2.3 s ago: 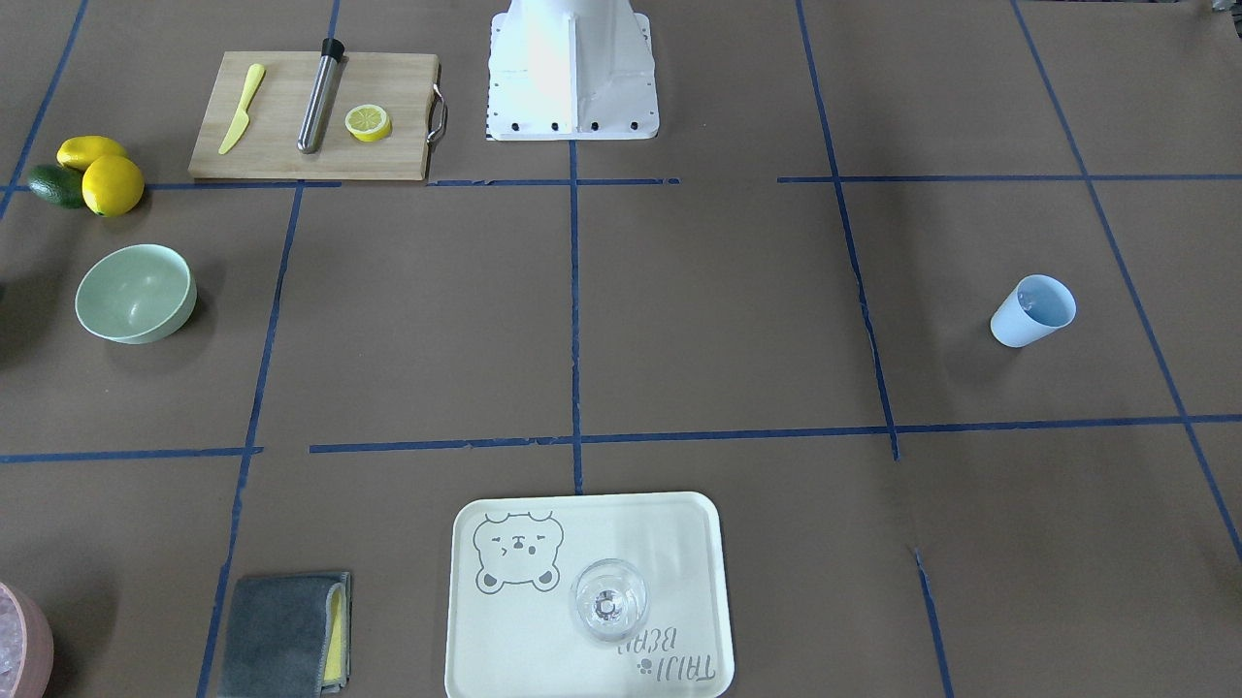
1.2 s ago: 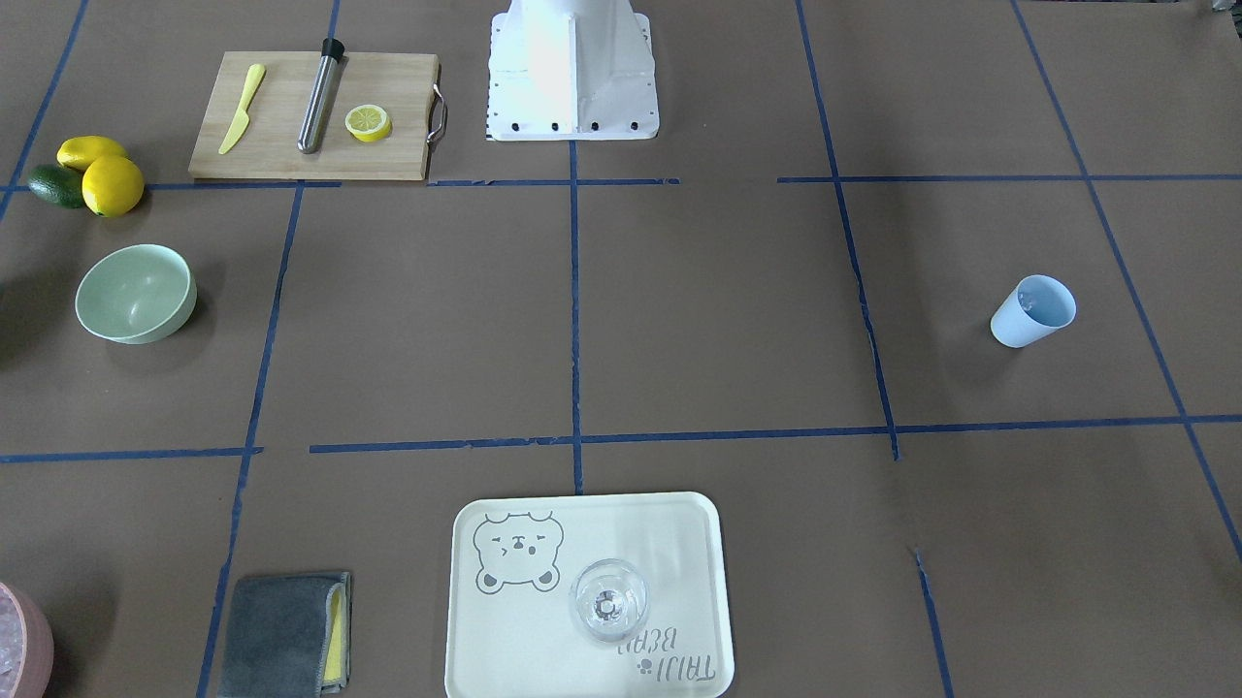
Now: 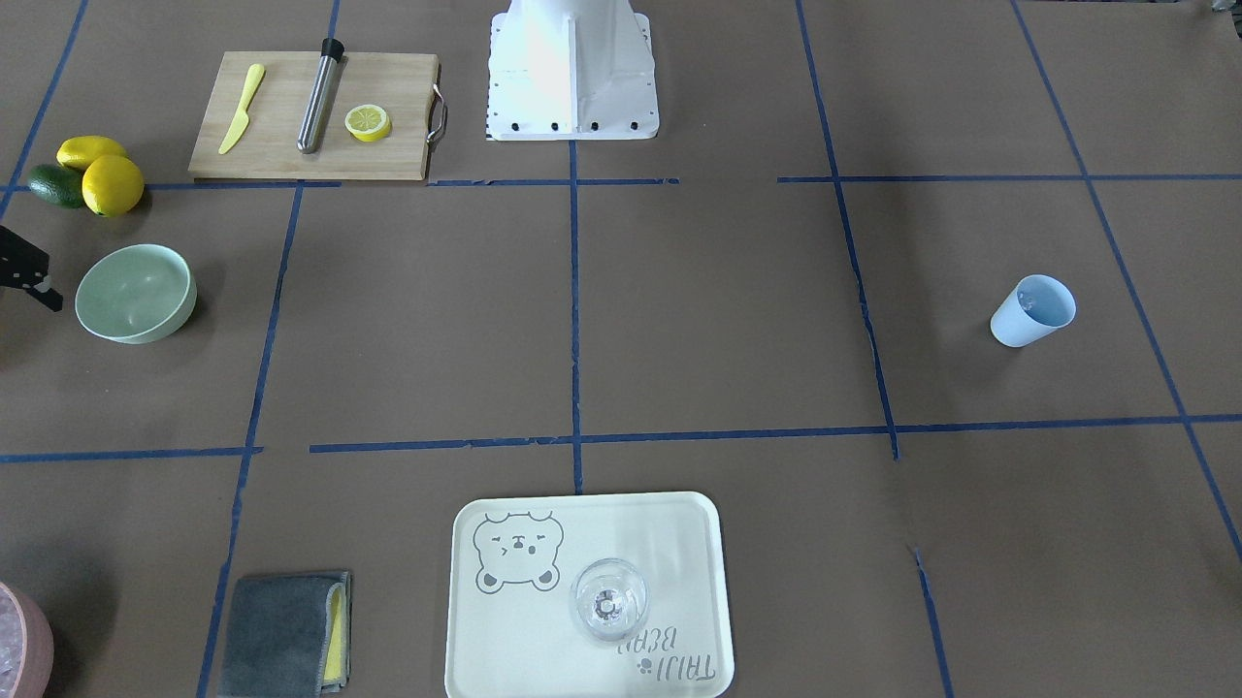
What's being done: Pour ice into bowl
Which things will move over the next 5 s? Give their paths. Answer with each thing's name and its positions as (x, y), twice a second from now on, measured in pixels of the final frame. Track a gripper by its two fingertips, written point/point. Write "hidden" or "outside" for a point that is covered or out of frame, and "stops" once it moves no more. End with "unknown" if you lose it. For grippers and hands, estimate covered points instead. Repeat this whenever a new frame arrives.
pale green bowl: (136, 293) (136, 293) (143, 294) (155, 297) (294, 305) (448, 303) (610, 294) (707, 288) stops
robot's right gripper: (54, 310)/outside (114, 303)/(44, 328) (119, 309)/(76, 325) (109, 318)/(106, 319) (213, 331)/(210, 332) (423, 319)/(420, 320) (603, 291)/(600, 292) (668, 295)/(665, 295) (684, 292)/(664, 294) (688, 309)/(616, 319) (449, 370)/(361, 396)

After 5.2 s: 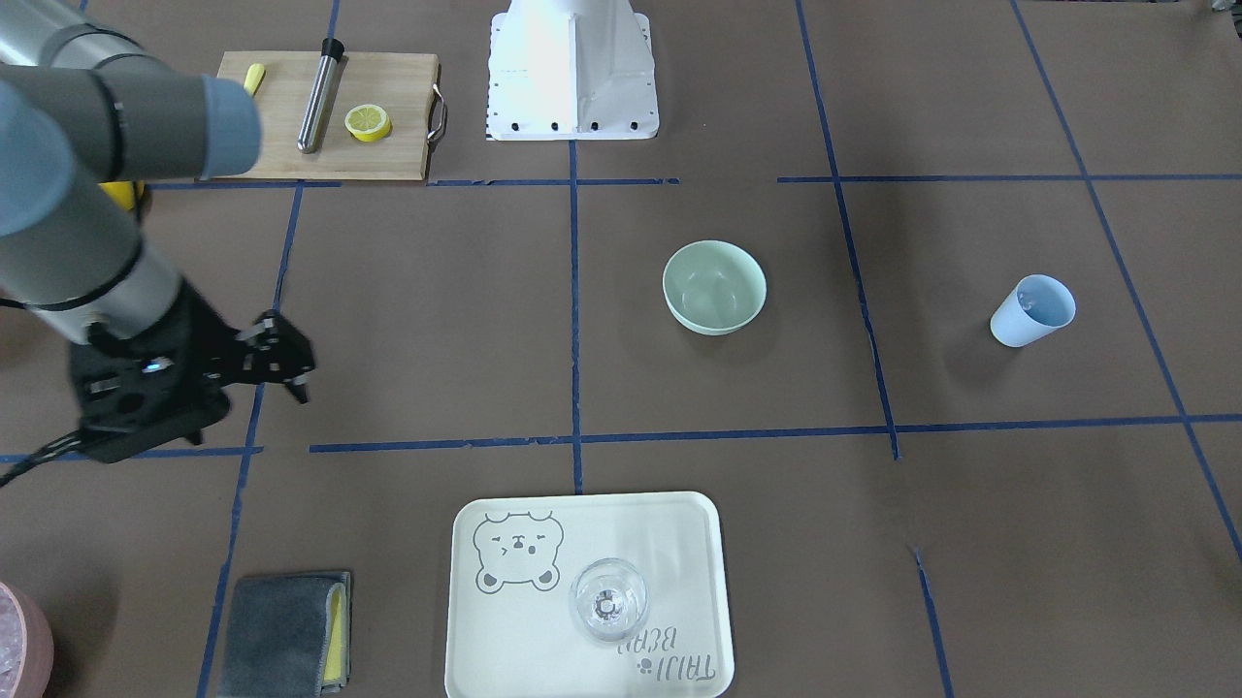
robot's left gripper: outside outside outside outside/(1237, 252) outside/(1228, 257) outside/(1218, 258) outside/(1152, 253) (1149, 263)/(1075, 253) (1105, 268)/(1039, 267) (1067, 288)/(1004, 289) (1046, 309)/(983, 311)
robot's right gripper: (292, 400)/(197, 438) outside outside outside stops

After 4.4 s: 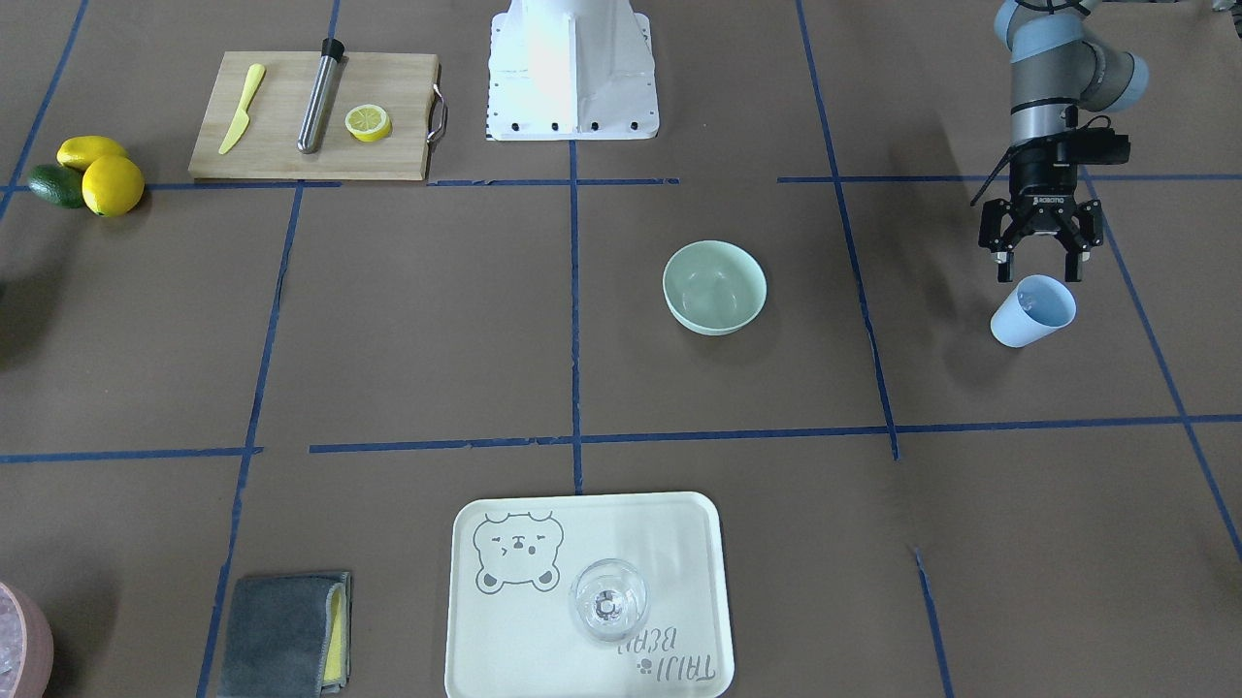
light blue cup: (1032, 310) (1032, 312) (1031, 313) (1031, 315) (1032, 318) (1002, 306) (967, 293) (925, 290) (864, 310) (829, 298) (801, 278)
clear ice cubes: hidden hidden hidden hidden (1027, 324) (998, 311) (966, 297) (933, 291) hidden hidden hidden
robot's left gripper: (1074, 282)/(1010, 283) (1051, 305)/(989, 307) (1048, 319)/(986, 322) (1070, 327)/(1008, 333) (1051, 340)/(993, 345) (1039, 343)/(993, 346) (1005, 327)/(950, 325) (957, 322)/(899, 320) (905, 343)/(854, 347) (840, 326)/(801, 334) (814, 307)/(787, 318)

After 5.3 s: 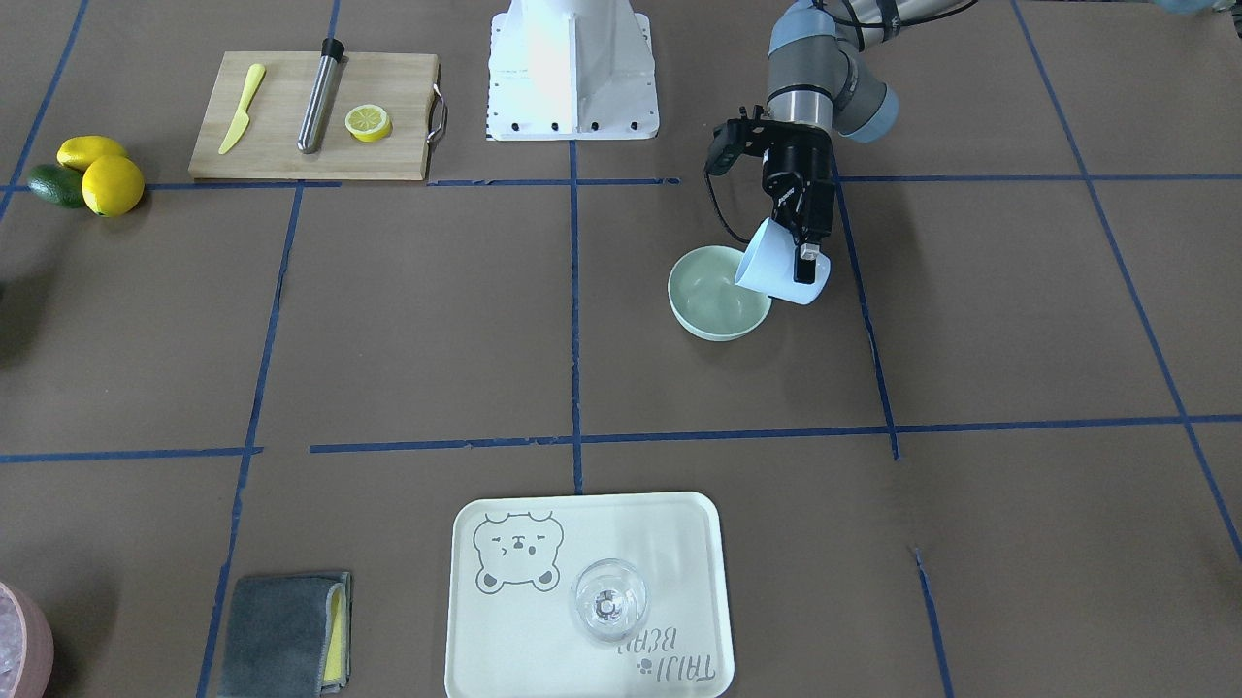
light blue cup: (782, 264) (794, 270) (806, 276) (807, 279) (798, 279) (790, 279) (785, 273) (784, 261) (787, 243) (793, 222) (806, 205)
robot's left gripper: (804, 286)/(781, 300) (812, 290)/(791, 304) (830, 295)/(812, 308) (825, 304)/(810, 315) (811, 303)/(806, 314) (794, 300)/(801, 312) (787, 298)/(802, 310) (786, 290)/(802, 304) (802, 255)/(800, 278) (822, 239)/(775, 252) (827, 242)/(768, 234)

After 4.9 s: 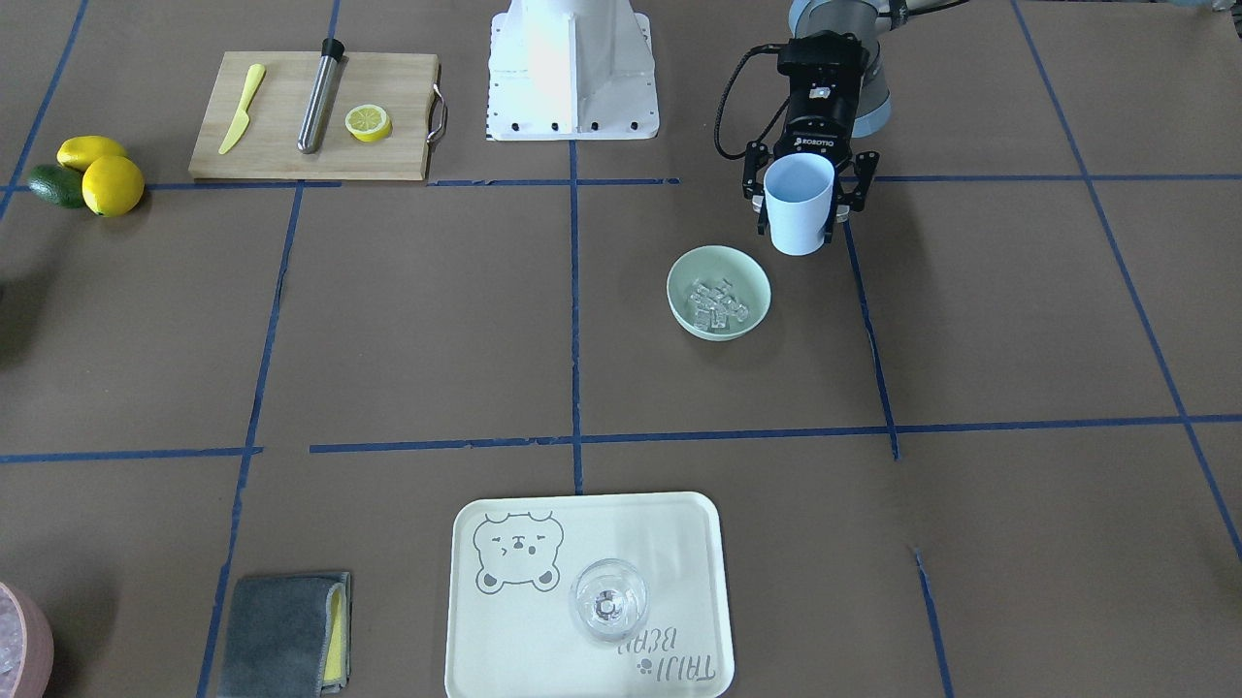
light blue cup: (798, 204) (865, 217) (933, 235) (1004, 262) (1040, 281) (1029, 290) (1019, 298) stops
robot's left gripper: (825, 240)/(766, 234) (866, 254)/(810, 242) (959, 269)/(906, 260) (1046, 298)/(998, 295) (1054, 311)/(1007, 311) (1034, 322)/(989, 322) (1033, 325)/(986, 324) (1047, 318)/(986, 317) (1074, 308)/(1008, 304) (1159, 314)/(1075, 304) outside/(1240, 298)

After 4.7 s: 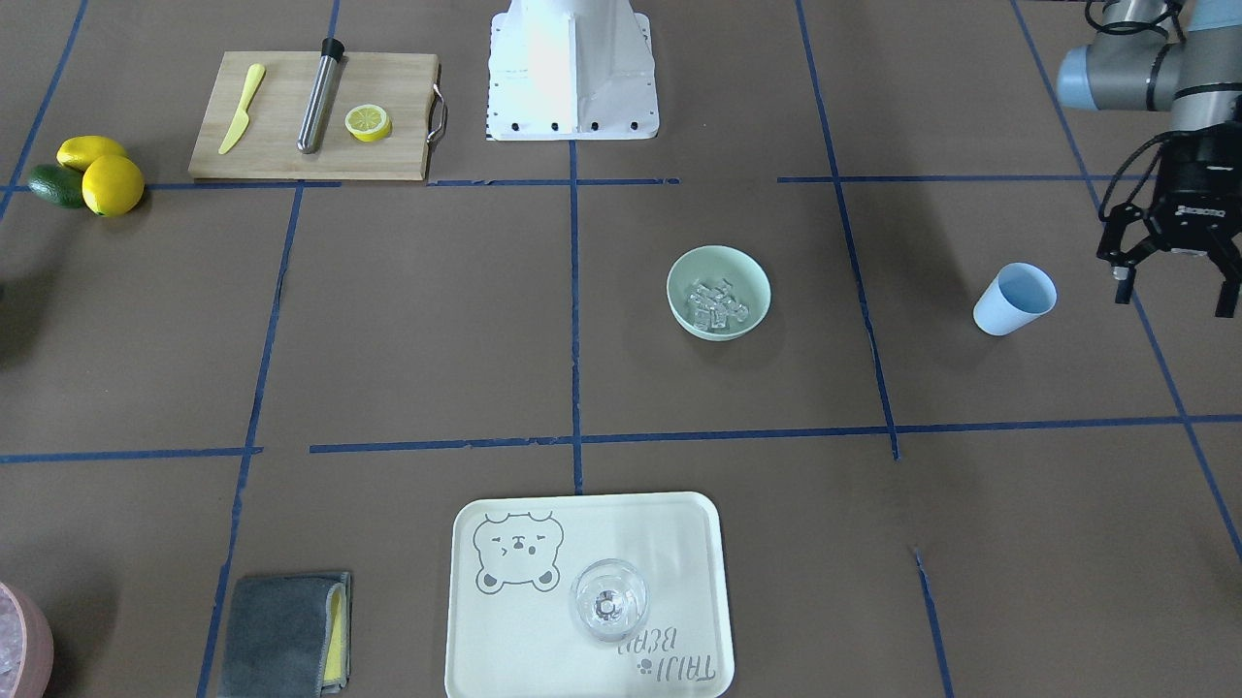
robot's left gripper: (1216, 316)/(1122, 304) outside outside outside stops
robot's right gripper: outside outside outside outside (90, 270)/(1, 318) (404, 286)/(320, 320) (641, 299)/(563, 313) (703, 306)/(635, 313) (688, 308)/(649, 312) (678, 306)/(675, 306) (691, 296)/(687, 296)

